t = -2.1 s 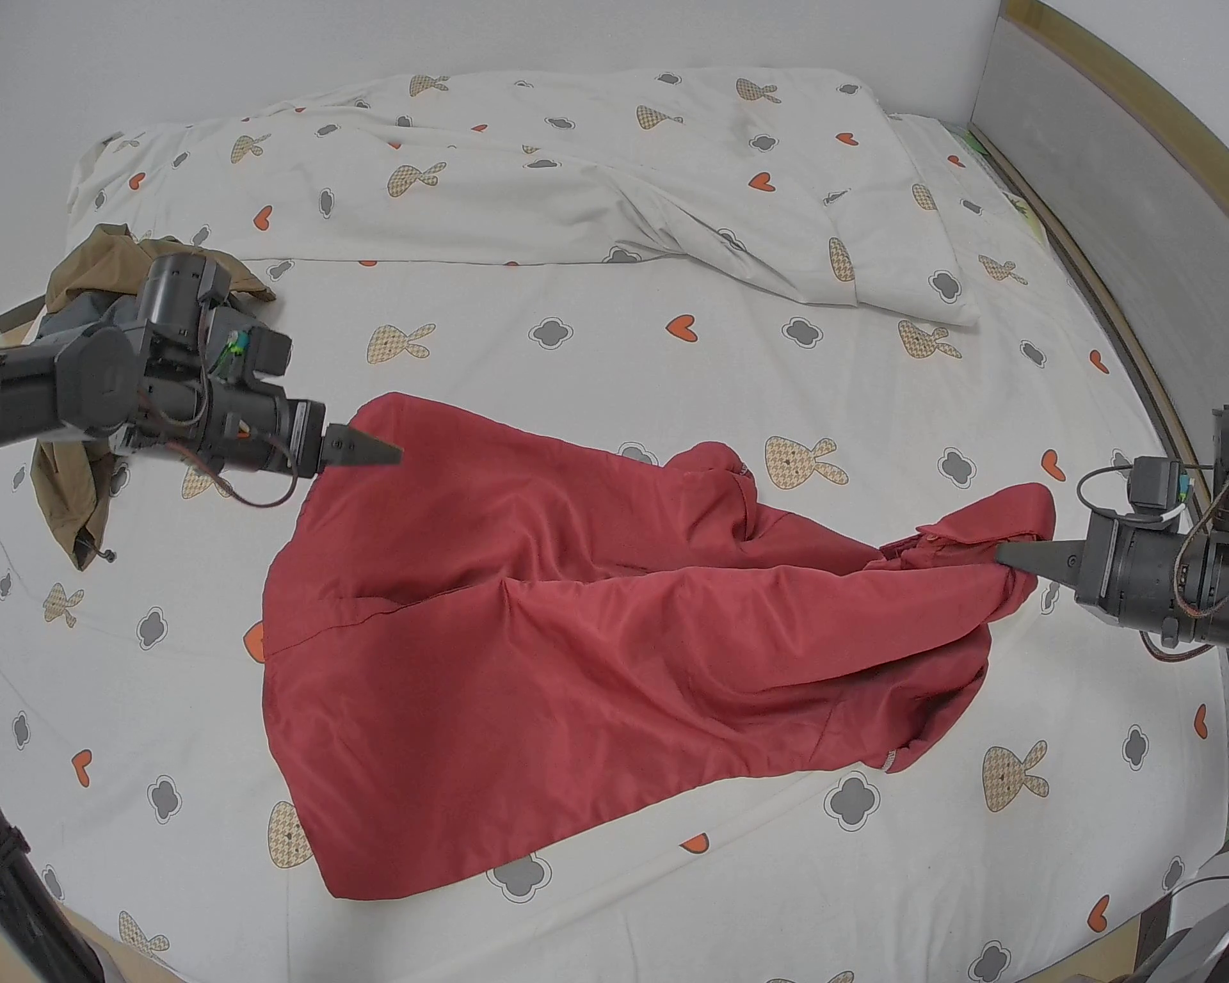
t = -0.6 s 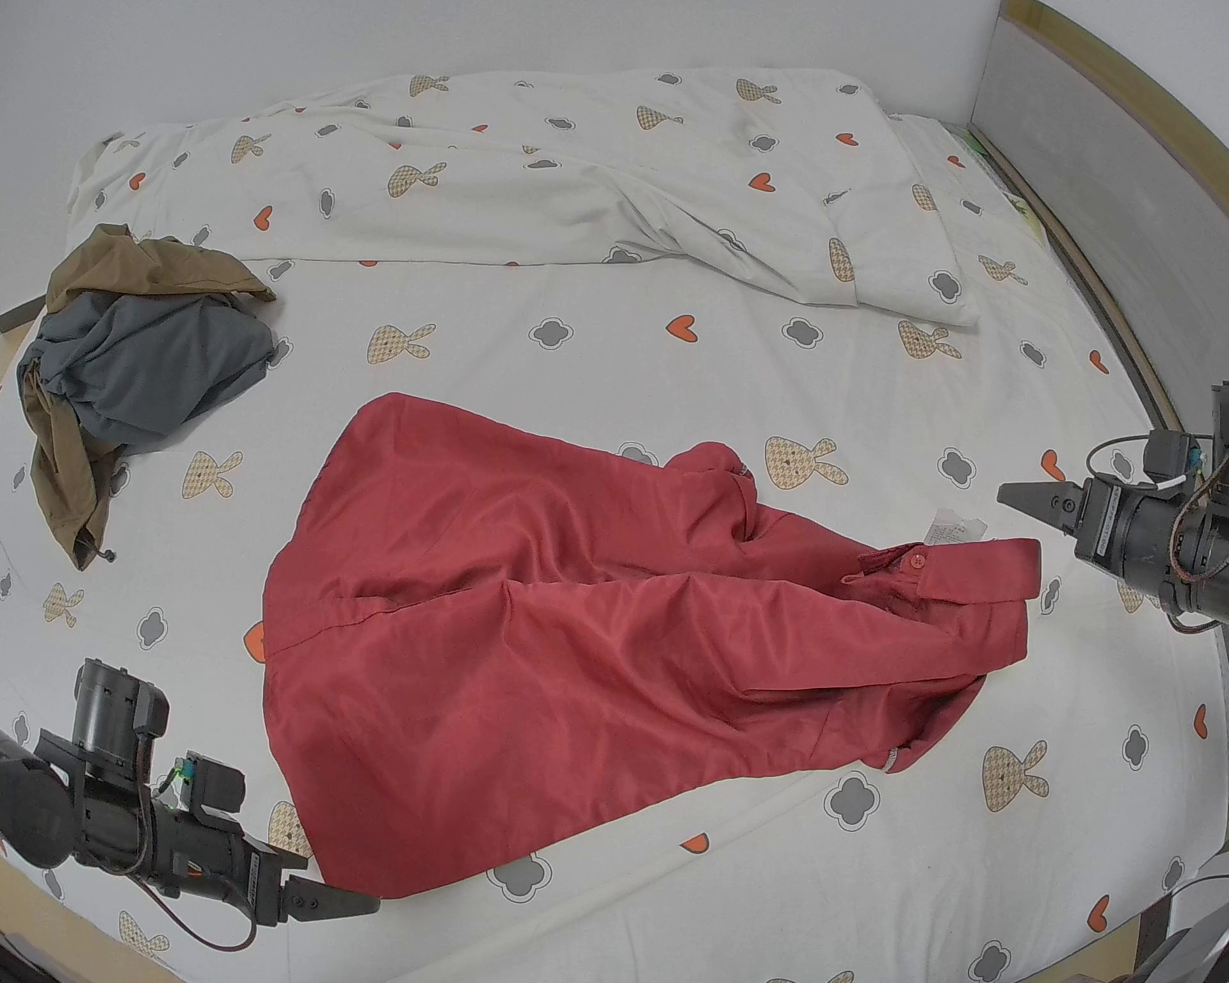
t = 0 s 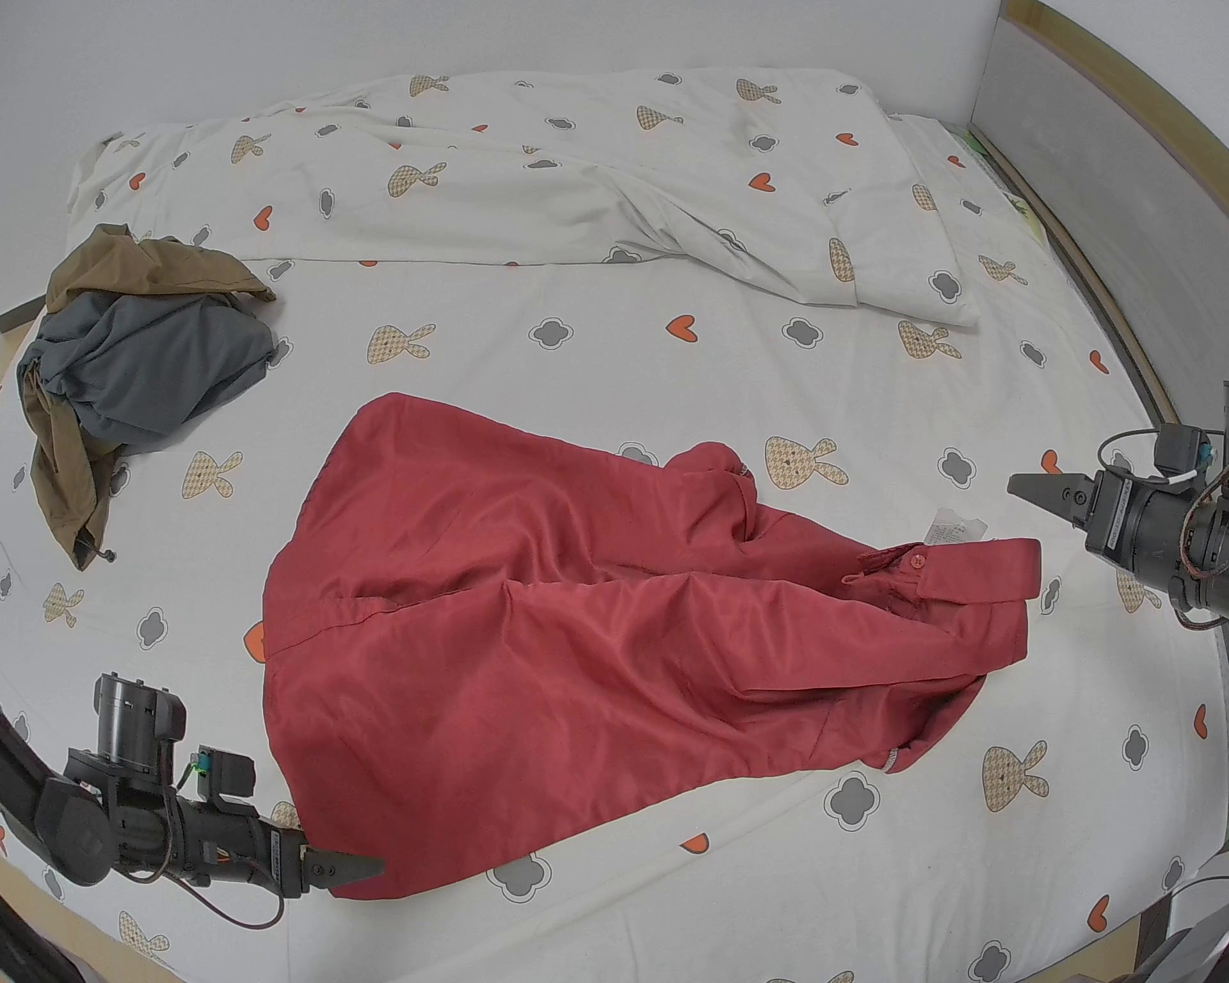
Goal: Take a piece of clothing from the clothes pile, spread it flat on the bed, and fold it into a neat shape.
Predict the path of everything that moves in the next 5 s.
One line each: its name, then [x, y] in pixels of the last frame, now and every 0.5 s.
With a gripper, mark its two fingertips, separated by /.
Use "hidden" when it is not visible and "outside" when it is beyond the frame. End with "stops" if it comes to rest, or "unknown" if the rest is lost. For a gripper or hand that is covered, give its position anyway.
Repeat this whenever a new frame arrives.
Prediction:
red button-up shirt: [588, 641] [588, 641] [589, 640] [588, 642] [585, 650] [583, 659] [580, 668] [579, 668] [577, 668] [576, 668] [595, 659]
robot's left gripper: [314, 831]/[383, 858] [336, 802]/[401, 807] [362, 787]/[402, 793] [378, 797]/[381, 798] [331, 858]/[334, 858] [265, 774]/[268, 774] [223, 803]/[295, 805] [201, 690]/[266, 686] [177, 497]/[214, 459] [168, 486]/[203, 444] [170, 489]/[205, 449]
robot's right gripper: [1017, 479]/[1080, 519] [1017, 482]/[1080, 521] [1014, 487]/[1077, 526] [1013, 488]/[1077, 527] [1012, 489]/[1075, 528] [1011, 490]/[1075, 528] [1010, 490]/[1075, 529] [975, 531]/[1039, 568] [908, 491]/[943, 550] [900, 516]/[925, 555] [958, 447]/[962, 454]

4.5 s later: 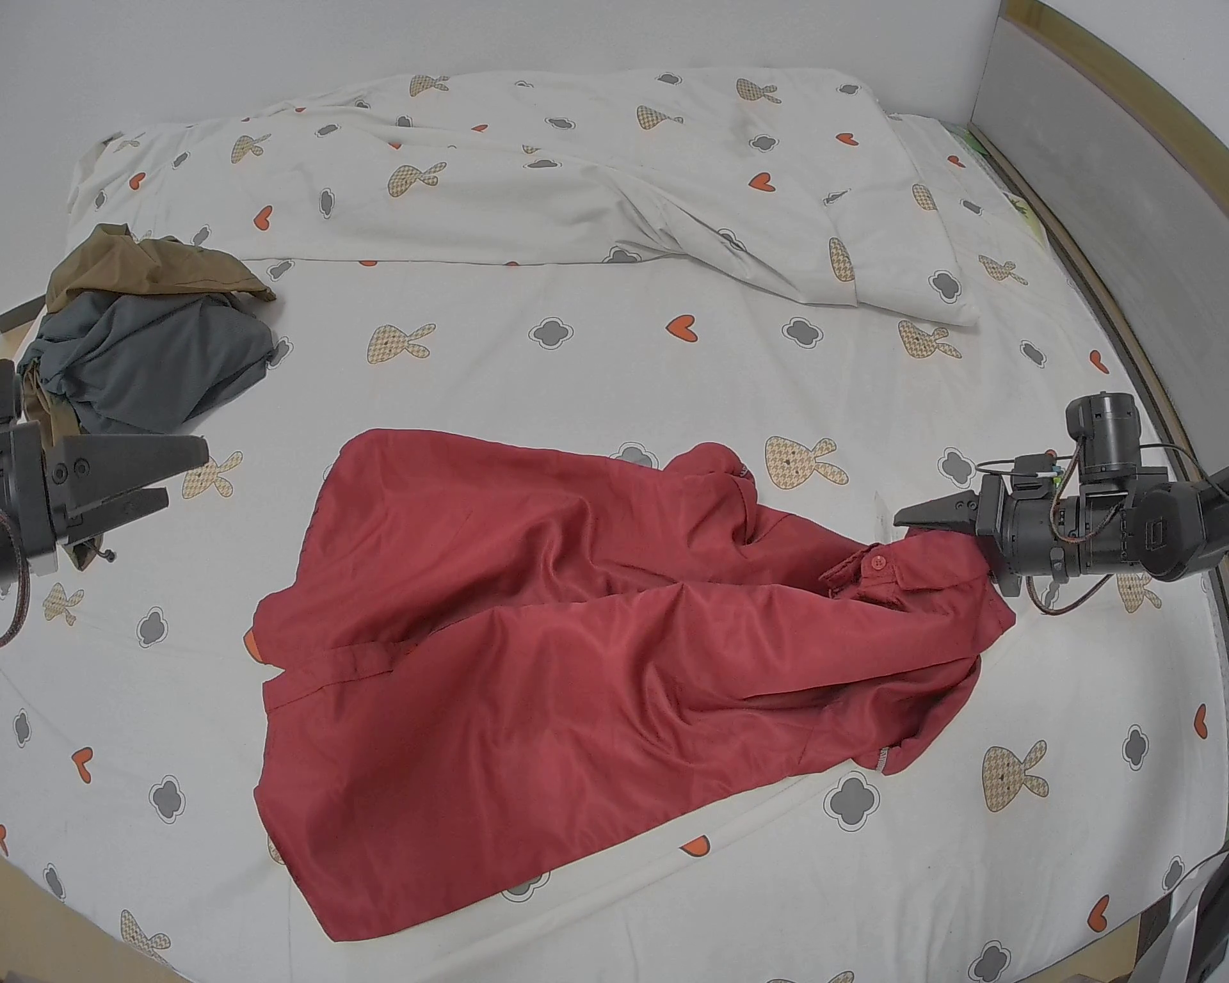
red button-up shirt: [576, 668] [595, 659] [614, 651] [608, 655] [597, 660] [597, 662] [597, 666] [597, 669] [597, 670] [596, 667] [606, 648]
robot's right gripper: [900, 516]/[925, 555] [958, 447]/[962, 454] [1018, 370]/[1023, 377] [1010, 357]/[1049, 418] [1052, 398]/[1098, 427] [894, 429]/[953, 456] [809, 537]/[884, 548] [845, 634]/[924, 632] [824, 541]/[905, 548] [782, 541]/[843, 544] [841, 452]/[847, 453]

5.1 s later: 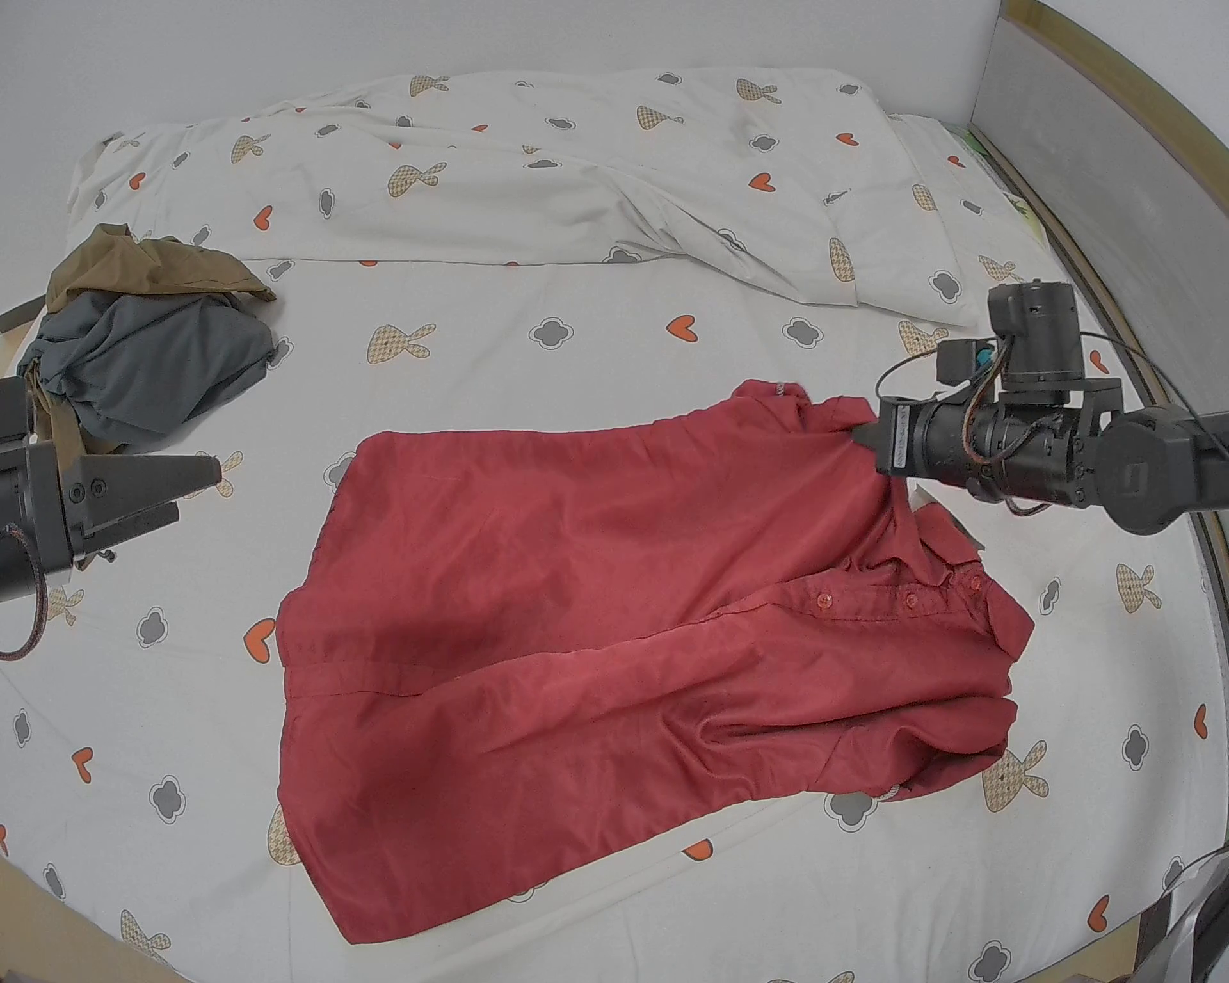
red button-up shirt: [609, 643] [623, 635] [632, 630] [632, 630] [632, 630] [632, 630] [630, 628] [619, 618] [608, 609] [598, 602] [589, 600]
robot's left gripper: [179, 500]/[217, 464] [179, 500]/[217, 465] [185, 506]/[224, 470] [246, 505]/[299, 483] [334, 535]/[388, 519] [355, 519]/[410, 518] [378, 511]/[432, 510] [400, 509]/[403, 509] [323, 453]/[325, 452] [294, 437]/[296, 437] [279, 444]/[281, 444]
robot's right gripper: [861, 426]/[867, 427] [889, 340]/[895, 341] [835, 359]/[929, 370] [927, 288]/[1016, 319] [1068, 315]/[1118, 375] [1128, 330]/[1161, 391] [1128, 339]/[1160, 399] [1127, 343]/[1159, 401] [1123, 351]/[1156, 408] [1119, 360]/[1153, 415] [1116, 362]/[1151, 417]

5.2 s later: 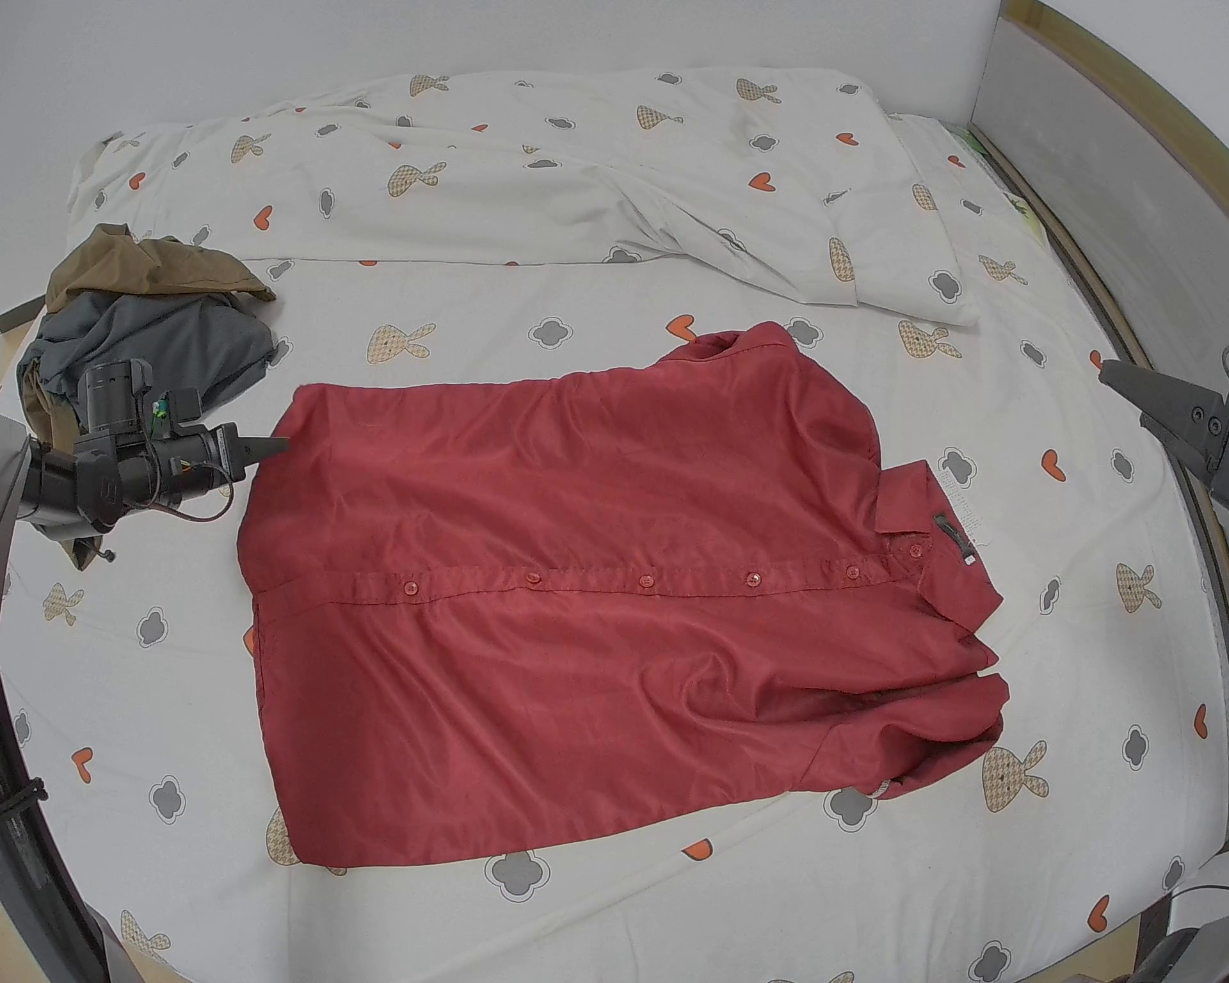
robot's left gripper: [272, 450]/[289, 444] [229, 534]/[274, 511] [263, 720]/[312, 708] [299, 778]/[348, 786] [278, 791]/[327, 797] [286, 775]/[338, 778] [313, 743]/[363, 741] [337, 755]/[339, 755] [283, 778]/[285, 777] [257, 766]/[259, 766] [253, 780]/[268, 779]
robot's right gripper: [1116, 362]/[1151, 417] [1116, 362]/[1150, 417] [1116, 362]/[1150, 416] [1120, 359]/[1152, 414] [1119, 360]/[1151, 415] [1118, 362]/[1150, 416] [1117, 364]/[1149, 417] [1117, 364]/[1149, 418] [1114, 365]/[1147, 419] [1111, 371]/[1145, 423] [1086, 395]/[1128, 442]

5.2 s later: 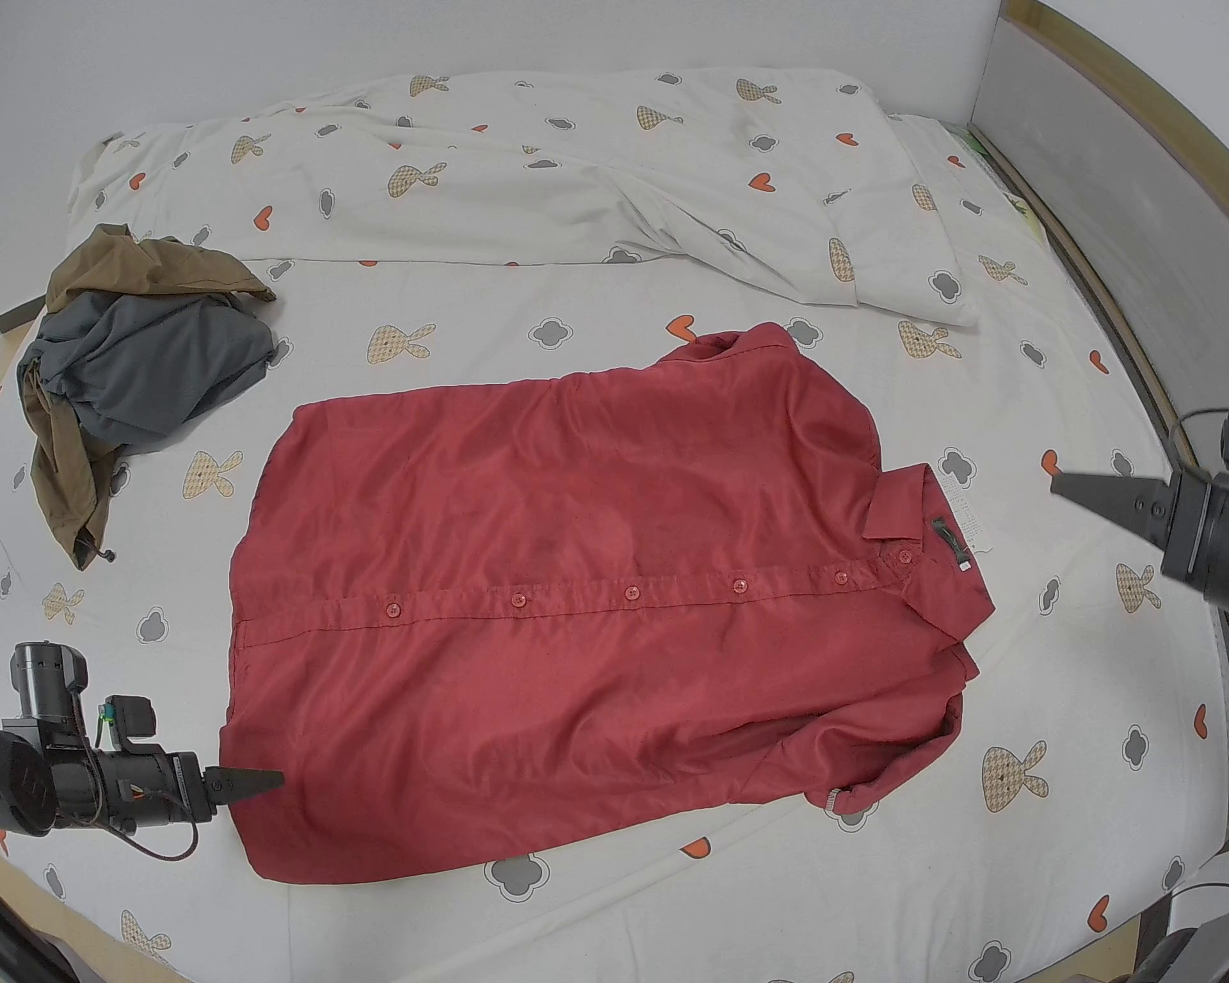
red button-up shirt: [568, 607] [568, 607] [568, 607] [568, 607] [568, 604] [567, 602] [565, 601] [565, 602] [566, 603] [579, 613] [598, 628]
robot's left gripper: [233, 776]/[282, 772] [166, 706]/[219, 682] [149, 540]/[205, 507] [134, 508]/[190, 472] [135, 513]/[191, 478] [137, 517]/[194, 482] stops
robot's right gripper: [1065, 478]/[1116, 512] [1047, 717]/[1118, 713] [888, 765]/[978, 764] [865, 803]/[959, 798] [875, 745]/[970, 747] [860, 692]/[952, 711] [845, 655]/[929, 689] [860, 624]/[939, 667] [909, 640]/[915, 644] [939, 678]/[944, 680] [1031, 792]/[1036, 793]

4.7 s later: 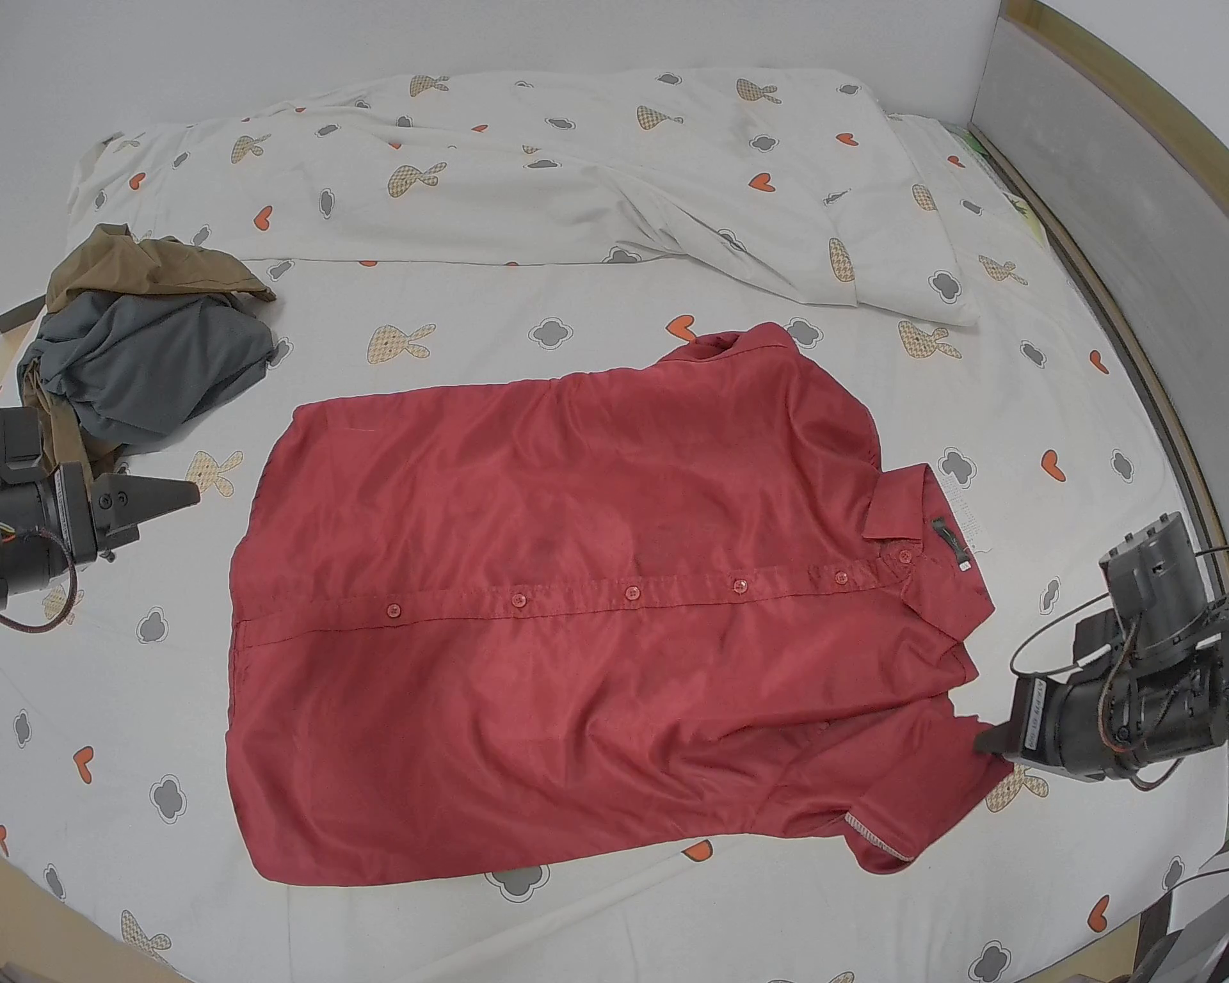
red button-up shirt: [588, 620] [605, 634] [609, 643] [609, 643] [609, 643] [609, 643] [609, 643] [609, 643] [607, 645] [602, 649] [590, 655]
robot's left gripper: [140, 522]/[197, 488] [140, 523]/[197, 489] [142, 527]/[199, 494] [185, 703]/[246, 688] [235, 840]/[291, 844] [244, 849]/[304, 875] [260, 842]/[317, 854] [309, 793]/[365, 797] [306, 810]/[342, 813] [288, 831]/[290, 831] [271, 836]/[273, 836]
robot's right gripper: [978, 737]/[983, 739] [1014, 838]/[1019, 839] [933, 955]/[1003, 936] [942, 905]/[1031, 888] [993, 763]/[1062, 774] [1019, 686]/[1079, 714] [1029, 658]/[1087, 694] [1018, 668]/[1080, 701] [1015, 670]/[1078, 703] [1011, 675]/[1076, 706] [1002, 683]/[1070, 712]

